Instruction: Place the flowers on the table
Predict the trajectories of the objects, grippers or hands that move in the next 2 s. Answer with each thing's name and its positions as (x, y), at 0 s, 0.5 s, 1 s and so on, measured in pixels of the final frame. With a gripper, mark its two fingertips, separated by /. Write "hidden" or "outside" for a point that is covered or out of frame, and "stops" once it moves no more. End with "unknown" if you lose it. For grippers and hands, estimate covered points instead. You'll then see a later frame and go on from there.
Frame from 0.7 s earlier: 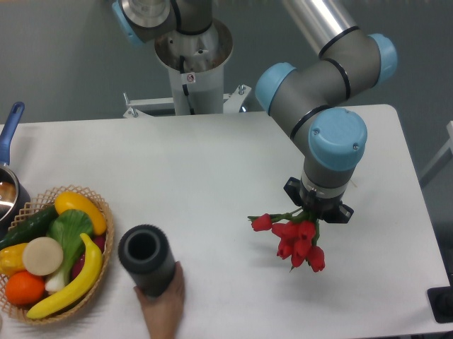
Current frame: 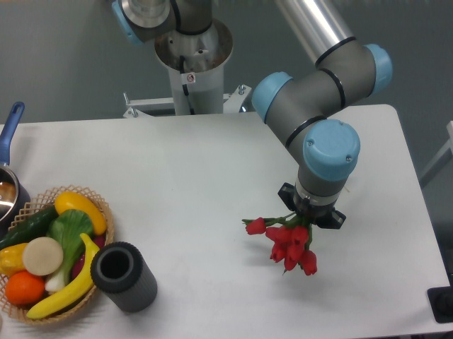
red tulip bouquet: (294, 236) (285, 242) (280, 256) stops
gripper: (310, 222)/(303, 218) (303, 232)/(293, 226) (303, 246)/(277, 229) (313, 240)/(277, 219) (331, 227)/(292, 207)

